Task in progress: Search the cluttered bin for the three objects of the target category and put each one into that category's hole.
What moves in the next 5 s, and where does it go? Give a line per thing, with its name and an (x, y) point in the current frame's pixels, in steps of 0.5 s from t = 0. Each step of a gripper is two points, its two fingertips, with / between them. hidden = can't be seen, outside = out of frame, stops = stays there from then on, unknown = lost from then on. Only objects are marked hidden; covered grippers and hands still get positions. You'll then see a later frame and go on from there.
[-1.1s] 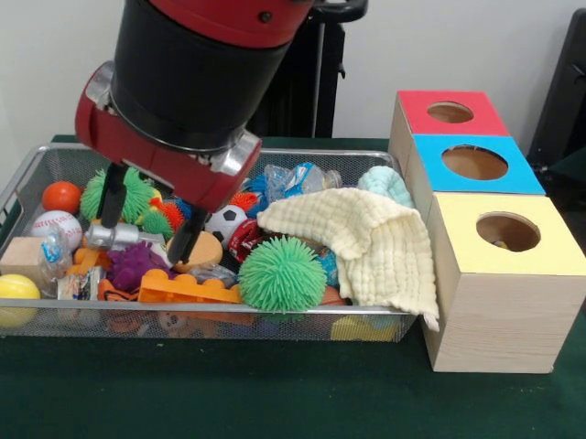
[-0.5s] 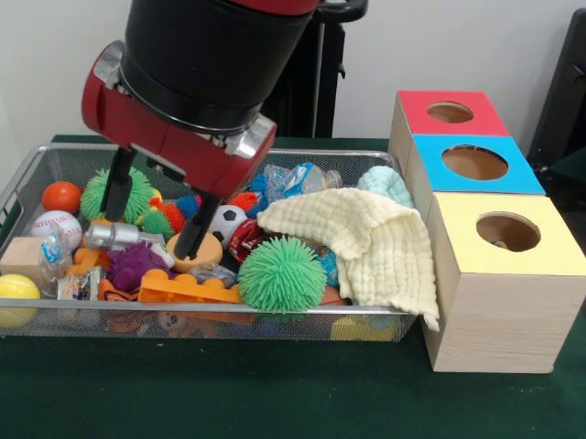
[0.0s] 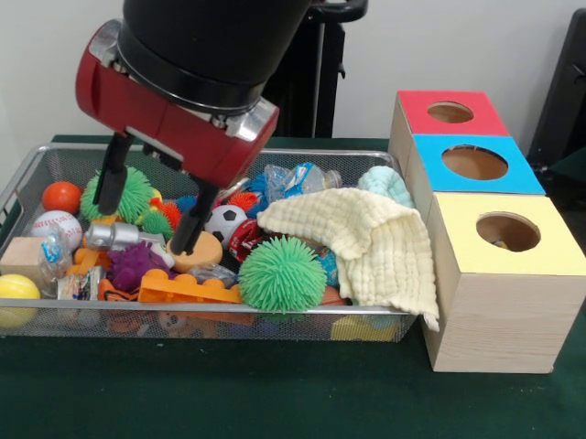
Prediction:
gripper: (161, 243)/(105, 214) (159, 244)/(102, 214) (164, 245)/(107, 215) (172, 247)/(115, 218) (173, 249)/(117, 220) (173, 249)/(117, 220) (174, 247)/(118, 218) (187, 256)/(131, 229) (190, 266)/(139, 237) (164, 291)/(116, 258) (145, 326)/(98, 293)

